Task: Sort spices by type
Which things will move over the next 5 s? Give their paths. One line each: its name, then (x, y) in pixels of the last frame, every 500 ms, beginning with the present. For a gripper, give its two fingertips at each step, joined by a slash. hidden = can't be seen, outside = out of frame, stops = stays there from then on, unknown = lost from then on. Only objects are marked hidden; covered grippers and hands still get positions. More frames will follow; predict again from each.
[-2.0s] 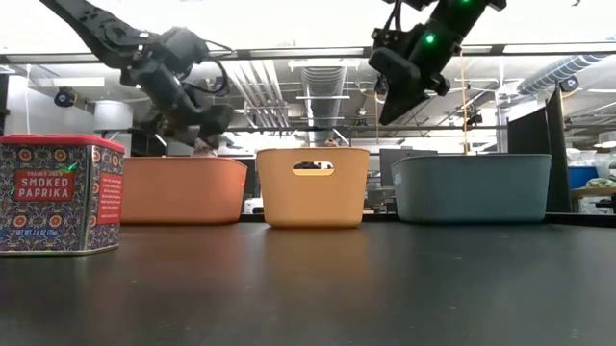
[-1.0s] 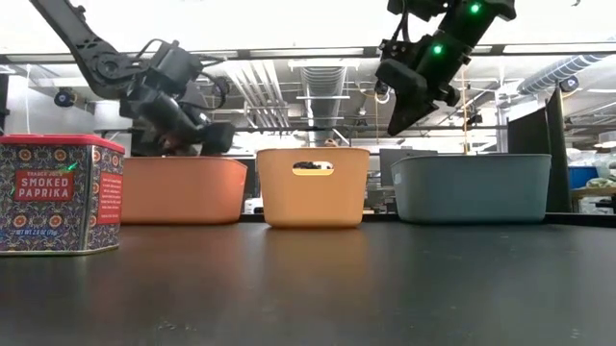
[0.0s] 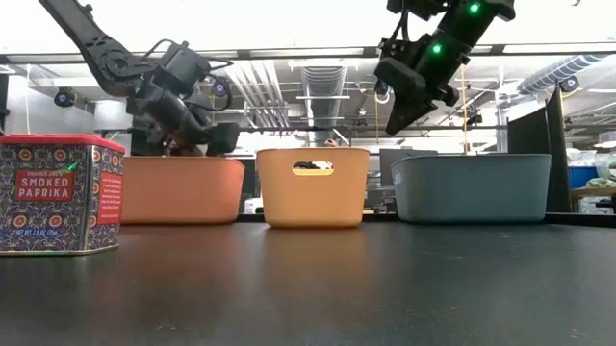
clear spice jar with white label: (187, 174) (200, 167) (207, 173) (217, 99) (241, 30) (266, 16) (273, 17) (278, 16) (284, 12) (284, 15) (276, 30)
robot's left gripper: (208, 161)/(223, 161) (212, 139)/(221, 140) (212, 148)/(216, 147) (217, 73)/(216, 69) outside outside outside outside outside (308, 1)/outside (304, 14)/(300, 1)
robot's right gripper: (391, 133)/(391, 133) (391, 133)/(391, 133) (394, 137)/(394, 137) (358, 88)/(358, 88) (302, 28)/(301, 39) outside/(270, 25) (255, 25)/(258, 35) (277, 19)/(278, 30) (279, 1)/(283, 12) (265, 11)/(269, 19) (266, 15)/(273, 28)

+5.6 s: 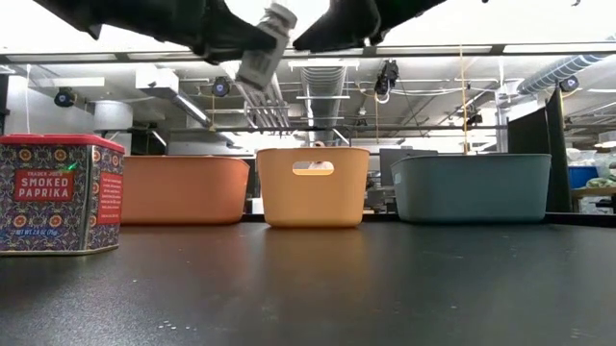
clear spice jar with white label: (266, 47) (246, 29) (244, 23) (245, 23) (250, 29) (259, 64) (234, 106) (211, 138) (207, 162) (208, 170) hidden
robot's left gripper: (274, 51)/(275, 45) (257, 32)/(253, 22) (256, 24)/(251, 13) (257, 20)/(253, 8) (257, 28)/(254, 12) (229, 26)/(229, 15) outside outside outside stops
robot's right gripper: (297, 42)/(311, 47) outside outside outside outside (262, 31)/(272, 39) (223, 78)/(229, 86) (204, 116)/(210, 122) (202, 134)/(209, 139) (203, 141)/(209, 145) (204, 150)/(212, 153)

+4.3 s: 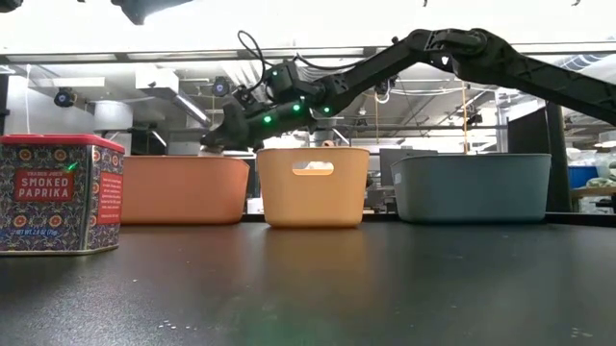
robot's left gripper: outside outside outside outside (199, 0)/outside (199, 0)/outside (199, 0)/outside (199, 1)/outside (197, 50)/(208, 37) (217, 105)/(214, 105) (211, 154)/(203, 155)
robot's right gripper: (203, 138)/(209, 142) (203, 148)/(211, 152) (204, 153)/(212, 156) (204, 156)/(212, 160) (201, 155)/(210, 158) (201, 156)/(210, 159) (201, 157)/(213, 160) (205, 156)/(214, 159) (285, 97)/(288, 100) (334, 65)/(334, 69) (338, 60)/(338, 67)

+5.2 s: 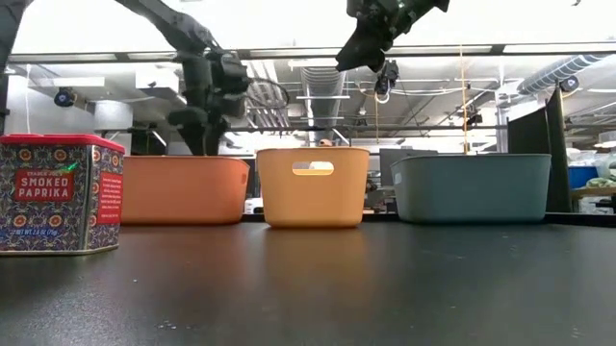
robot's left gripper: (213, 165)/(202, 166) (209, 194)/(197, 192) (208, 211)/(196, 208) (208, 204)/(200, 203) (211, 182)/(211, 182) (212, 156)/(212, 156) (213, 158)/(212, 158) (226, 175)/(236, 173) (210, 199)/(228, 195) (209, 205)/(227, 201) (206, 212)/(223, 210)
robot's right gripper: (338, 60)/(338, 68) (338, 63)/(338, 72) (338, 63)/(337, 72) (336, 62)/(336, 71) (336, 61)/(336, 71) (338, 78)/(338, 83) (339, 76)/(344, 87) (336, 62)/(343, 78) stops

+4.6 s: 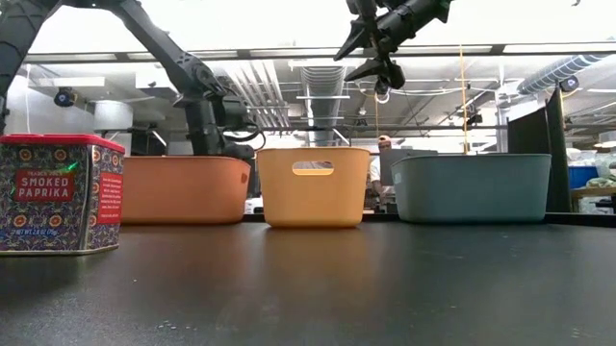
clear spice jar with white label: hidden hidden hidden hidden (256, 1) hidden hidden hidden (327, 3) (326, 5) (320, 8)
robot's left gripper: (209, 205)/(226, 202) (208, 211)/(222, 209) (216, 194)/(229, 191) (240, 119)/(247, 112) outside outside outside outside outside outside outside
robot's right gripper: (336, 62)/(345, 79) (336, 62)/(345, 79) (336, 62)/(345, 79) (331, 55)/(337, 71) outside/(308, 5) outside outside outside outside/(320, 14) (316, 2)/(319, 16) (313, 6)/(317, 20)

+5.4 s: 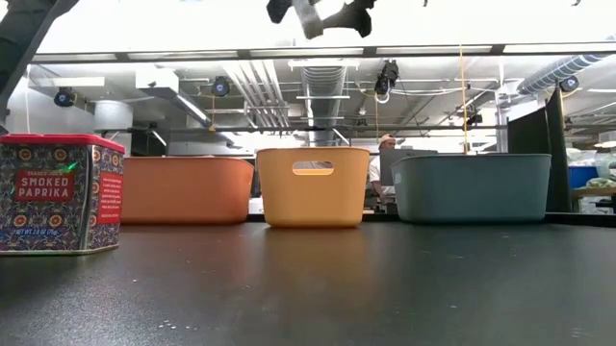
clear spice jar with white label: (305, 12) (266, 45) (213, 109) hidden hidden hidden hidden hidden (147, 173) hidden hidden
robot's left gripper: (312, 2)/outside (272, 38)/(276, 28) (206, 103)/(220, 102) (188, 159)/(204, 159) (177, 173)/(193, 173) (164, 179)/(180, 179) (158, 181)/(174, 181) (156, 180)/(176, 181) (159, 164)/(179, 165) (198, 94)/(209, 84) (121, 32)/outside
robot's right gripper: (311, 4)/(317, 25) (318, 14)/(326, 40) (320, 18)/(326, 38) (318, 16)/(325, 36) (318, 17)/(325, 38) (313, 30)/(320, 48) (313, 29)/(320, 49) (313, 29)/(320, 49) (313, 28)/(321, 50) (339, 40)/(346, 63) (355, 32)/(357, 55)

